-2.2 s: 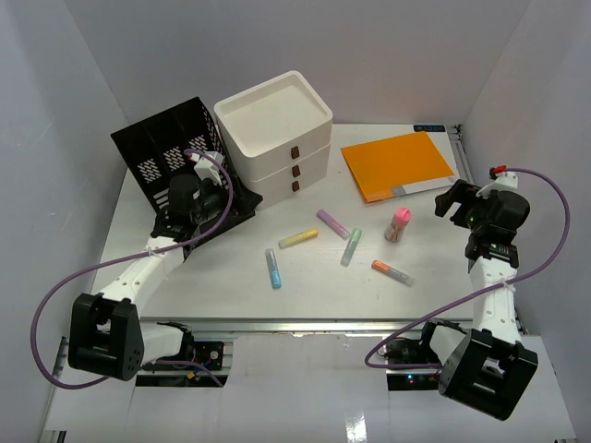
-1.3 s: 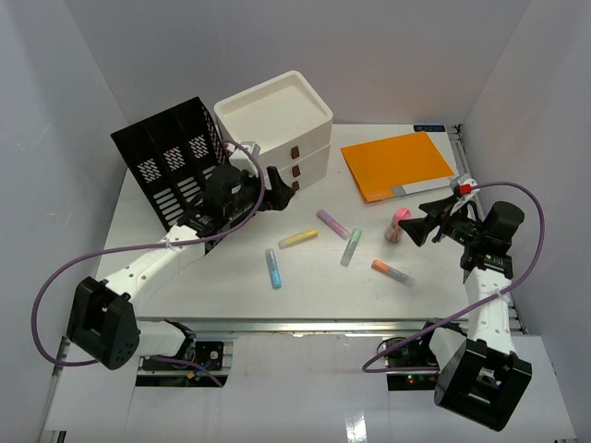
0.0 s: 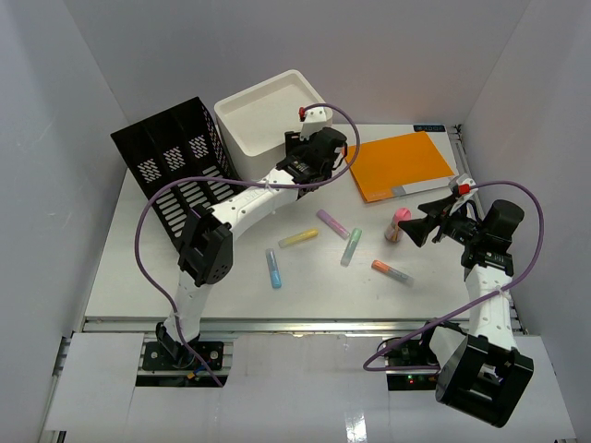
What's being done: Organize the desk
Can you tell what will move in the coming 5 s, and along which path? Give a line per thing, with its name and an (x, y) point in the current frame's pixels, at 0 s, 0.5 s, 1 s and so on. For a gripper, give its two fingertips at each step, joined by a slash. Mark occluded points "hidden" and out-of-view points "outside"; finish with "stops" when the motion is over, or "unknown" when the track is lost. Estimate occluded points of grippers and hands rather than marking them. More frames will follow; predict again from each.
white top drawer: (281, 137) (281, 137) (283, 139) (293, 148) (301, 156) stops
clear bottle with pink cap: (398, 225) (398, 225) (398, 225) (398, 225) (398, 225) (398, 225) (398, 225) (398, 228) (391, 232) (381, 226) (377, 222)
robot's left gripper: (291, 152)/(315, 150) (293, 151)/(301, 150) (297, 151)/(299, 151) (316, 169)/(318, 169) (316, 178)/(334, 177) (319, 181)/(350, 188) (261, 235)/(289, 249) (250, 224)/(279, 238) (252, 225)/(280, 239) stops
robot's right gripper: (399, 221)/(418, 206) (399, 221)/(418, 206) (400, 221)/(419, 207) (400, 222)/(419, 207) (400, 223)/(419, 209) (399, 226)/(418, 211) (399, 227)/(421, 212) (390, 214)/(417, 203) (390, 214)/(417, 204) (378, 221)/(403, 221) (365, 210)/(384, 221)

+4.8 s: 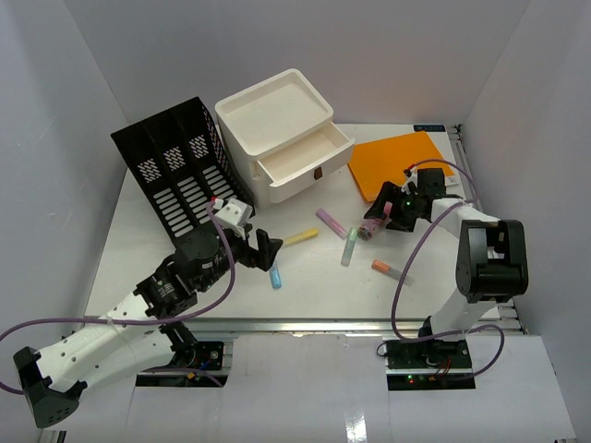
white top drawer: (301, 156) (301, 156) (301, 156) (301, 156) (301, 156) (301, 156) (301, 156) (301, 156) (297, 152) (282, 138) (280, 136)
clear bottle with pink cap: (375, 221) (379, 224) (386, 226) hidden hidden hidden (290, 162) (290, 162) hidden hidden hidden
robot's left gripper: (253, 225)/(282, 240) (254, 227)/(282, 242) (252, 226)/(280, 240) (249, 224)/(277, 239) (245, 225)/(274, 238) (243, 224)/(273, 237) (256, 227)/(282, 242) (327, 202)/(328, 203) (334, 184)/(339, 190) (300, 155)/(323, 173) (294, 158)/(318, 173)
robot's right gripper: (365, 216)/(386, 226) (373, 213)/(389, 222) (384, 213)/(395, 220) (345, 147)/(357, 137) (295, 135)/(301, 119) (300, 150)/(302, 130) (303, 148)/(310, 115) (363, 216)/(365, 211) (380, 221)/(383, 215) stops

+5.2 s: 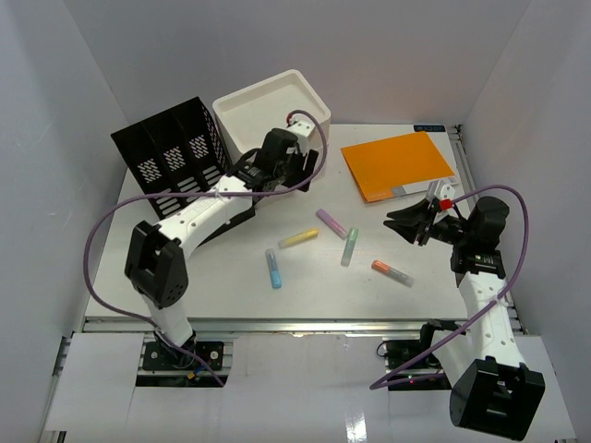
white middle drawer: (283, 158) (283, 158) (283, 158) (283, 158) (284, 160) (292, 170) (299, 178) stops
robot's left gripper: (288, 169)/(310, 178) (286, 174)/(303, 172) (289, 168)/(302, 165) (291, 169)/(295, 168) (294, 169)/(294, 169) (312, 192)/(312, 192) (305, 202)/(334, 201) (305, 213)/(333, 221) (256, 263)/(283, 267) (251, 275)/(276, 272) (262, 271)/(282, 268)
robot's right gripper: (384, 220)/(386, 213) (385, 220)/(388, 213) (385, 220)/(388, 212) (385, 220)/(388, 213) (385, 220)/(389, 213) (386, 221)/(389, 213) (385, 225)/(392, 209) (384, 230)/(394, 209) (357, 240)/(368, 221) (358, 240)/(373, 224) (362, 247)/(375, 230)

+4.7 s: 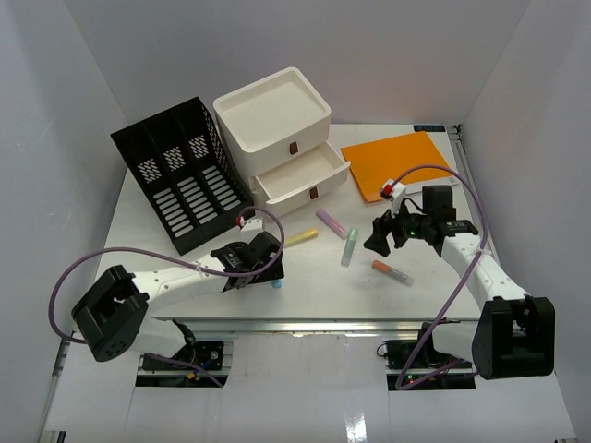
blue highlighter: (273, 269) (273, 269) (273, 271) hidden hidden (307, 176) stops
orange highlighter: (392, 272) (392, 272) (392, 272) (392, 272) (392, 272) (392, 272) (392, 272) (392, 273) (354, 208) (329, 165) hidden
robot's left gripper: (255, 273)/(279, 270) (265, 269)/(280, 267) (266, 271)/(274, 270) (293, 200)/(299, 205) (301, 160)/(309, 168) (292, 156)/(311, 174) (249, 214)/(272, 236) (244, 214)/(269, 234) (247, 214)/(271, 235) (249, 216)/(273, 237) (256, 219)/(278, 241)
robot's right gripper: (363, 244)/(378, 228) (362, 246)/(375, 228) (363, 244)/(376, 226) (365, 243)/(378, 224) (366, 242)/(379, 223) (367, 248)/(379, 227) (382, 281)/(392, 258) (392, 277)/(395, 271) (373, 204)/(376, 197) (316, 161)/(317, 153) (311, 172)/(313, 152)

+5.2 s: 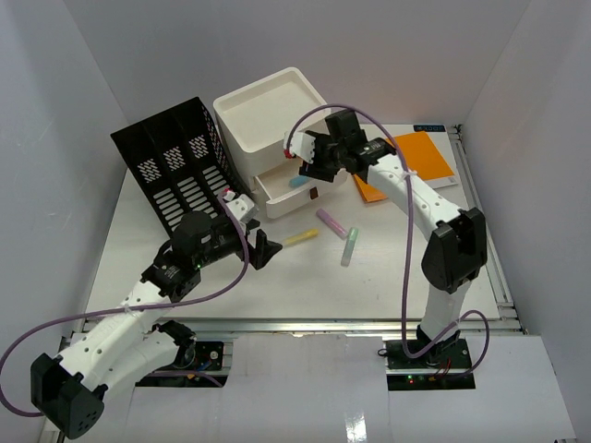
yellow highlighter: (298, 238) (298, 238) hidden hidden hidden (309, 233) (314, 198) hidden hidden hidden hidden
robot's left gripper: (261, 224)/(282, 245) (291, 245)/(310, 264) (304, 233)/(322, 251) (300, 230)/(315, 246) (297, 228)/(310, 242) (308, 245)/(313, 250) (313, 218)/(319, 223) (294, 156)/(301, 162) (278, 165)/(300, 179) (226, 214)/(255, 229) (217, 215)/(247, 228)
robot's right gripper: (314, 172)/(318, 151) (373, 231)/(383, 213) (381, 237)/(395, 218) (381, 237)/(394, 219) (381, 238)/(394, 219) (382, 237)/(395, 219) (383, 237)/(397, 218) (383, 237)/(396, 218) (372, 241)/(383, 226) (343, 253)/(363, 242) (342, 245)/(363, 240)

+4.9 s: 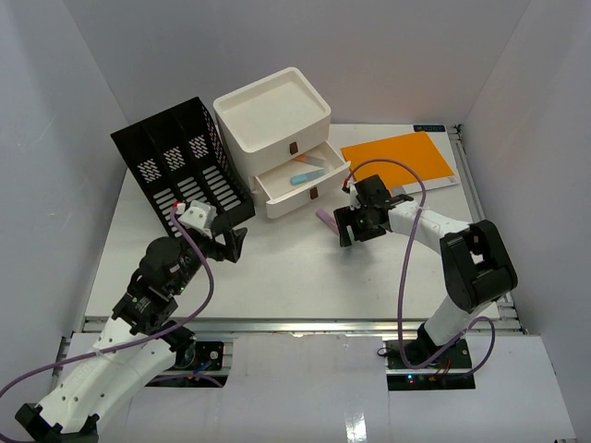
green highlighter: (349, 242) (356, 236) (370, 229) hidden (299, 184) stops
purple highlighter: (332, 224) (332, 224) (332, 224) (332, 224) (332, 224) (332, 224) (332, 224) (332, 224) (335, 222) (333, 199) (304, 183)
robot's left gripper: (215, 215)/(246, 227) (216, 215)/(247, 228) (217, 215)/(248, 229) (228, 219)/(256, 235) stops
robot's right gripper: (341, 244)/(363, 238) (353, 241)/(364, 237) (366, 230)/(373, 227) (310, 163)/(311, 154) (299, 176)/(302, 148) (332, 207)/(346, 181) (335, 225)/(351, 212) (332, 231)/(347, 220) (336, 228)/(341, 224) (343, 206)/(346, 199) (308, 164)/(310, 148)

